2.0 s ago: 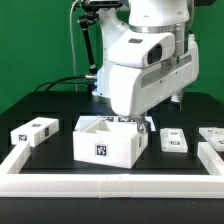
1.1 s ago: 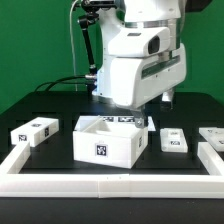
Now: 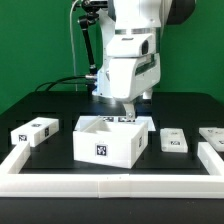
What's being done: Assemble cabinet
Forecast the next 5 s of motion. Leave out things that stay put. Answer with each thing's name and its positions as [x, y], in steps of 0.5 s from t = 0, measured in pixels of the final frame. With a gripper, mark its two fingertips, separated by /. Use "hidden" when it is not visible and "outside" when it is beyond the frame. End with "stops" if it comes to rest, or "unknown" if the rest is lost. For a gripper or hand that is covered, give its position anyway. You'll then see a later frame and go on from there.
white cabinet body: [111, 142] [111, 142] [111, 142] [111, 142] [110, 142] [110, 142] [109, 142] [112, 148] [125, 151] [151, 156] [177, 159]
gripper: [134, 118]/[146, 108] [128, 120]/[140, 109] [127, 128]/[138, 118] [128, 137]/[139, 125] [129, 136]/[135, 130] [132, 133]/[133, 133] [132, 133]/[132, 133] [130, 137]/[130, 137] [131, 138]/[131, 137] [155, 143]/[155, 143] [181, 146]/[181, 146]

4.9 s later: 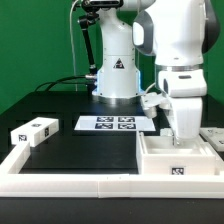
white cabinet door: [218, 139] [218, 139] [218, 139] [218, 139] [218, 139] [218, 139] [218, 139] [218, 139] [218, 139] [217, 139] [208, 131]
gripper: [176, 146]/[175, 145] [183, 147]/[182, 146] [181, 153]/[177, 142] [179, 131]/[175, 119] [204, 124]/[198, 114] [204, 129]/[198, 118] [211, 131]/[199, 121] [222, 137]/[209, 126] [221, 140]/[210, 130] [216, 136]/[213, 134] [207, 130]/[206, 129]

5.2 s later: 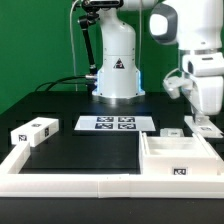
white cabinet door: [203, 126] [181, 122] [178, 122] [179, 124] [179, 125] [179, 125] [184, 132] [185, 133] [187, 139] [188, 145] [189, 146]
gripper: [198, 122]/[197, 121] [176, 118]/[176, 118] [174, 118]/[174, 118] [175, 120]/[174, 119] [174, 121]/[174, 120] [175, 121]/[174, 120] [180, 128]/[179, 127] [180, 129]/[179, 128] [181, 136]/[181, 134] [183, 143]/[182, 142] [183, 143]/[182, 142]

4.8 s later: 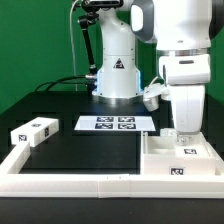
white cabinet door: [174, 140] [174, 140] [174, 140] [174, 140] [174, 140] [174, 140] [174, 140] [173, 139] [172, 138] [170, 132] [164, 120]
gripper: [183, 143]/[183, 142] [182, 143]/[180, 136] [179, 122]/[178, 113] [174, 126]/[174, 116] [173, 128]/[173, 118] [178, 128]/[177, 118] [175, 137]/[175, 125] [175, 138]/[175, 130] [174, 135]/[174, 134] [173, 130]/[173, 129] [164, 117]/[164, 116]

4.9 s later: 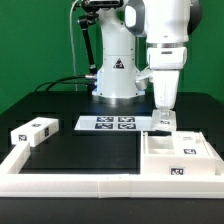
white cabinet door: [164, 120] [161, 121] [159, 121] [158, 125] [158, 127] [158, 127] [158, 128] [158, 129] [158, 130] [159, 132] [161, 136]
gripper: [167, 118]/[167, 117] [162, 117]/[162, 116] [162, 117]/[162, 116] [159, 122]/[159, 121] [159, 123]/[159, 122] [160, 123]/[160, 123] [159, 125]/[159, 124] [158, 125]/[158, 124] [158, 127]/[158, 126] [159, 128]/[159, 127] [160, 132]/[160, 131]

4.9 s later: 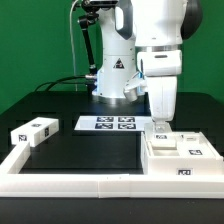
white cabinet door: [160, 135] [162, 139] [163, 144] [164, 146] stops
gripper: [159, 130]/[159, 129] [161, 137]/[161, 136] [163, 143]/[162, 141] [164, 143]/[163, 142] [164, 139]/[160, 131] [158, 112]/[161, 108] [156, 111]/[163, 107] [152, 113]/[175, 110] [147, 115]/[179, 111] [149, 124]/[187, 120] [148, 128]/[187, 124]

